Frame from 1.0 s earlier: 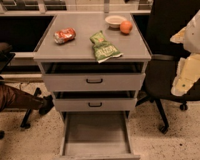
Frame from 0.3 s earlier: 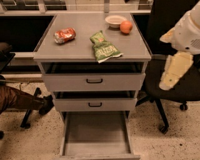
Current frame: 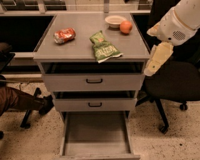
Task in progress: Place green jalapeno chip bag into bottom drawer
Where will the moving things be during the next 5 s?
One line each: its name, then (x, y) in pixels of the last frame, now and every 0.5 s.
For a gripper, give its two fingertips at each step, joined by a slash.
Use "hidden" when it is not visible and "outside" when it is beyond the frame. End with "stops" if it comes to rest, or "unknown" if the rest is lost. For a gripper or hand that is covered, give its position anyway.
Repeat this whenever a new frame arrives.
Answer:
robot gripper: (147, 74)/(148, 32) (141, 71)/(142, 30) (119, 63)/(122, 24) (109, 59)/(113, 22) (99, 55)/(105, 20) (94, 56)/(104, 25) (88, 52)/(100, 26) (84, 53)/(96, 27) (86, 56)/(98, 32) (87, 51)/(95, 36) (89, 47)/(92, 40)

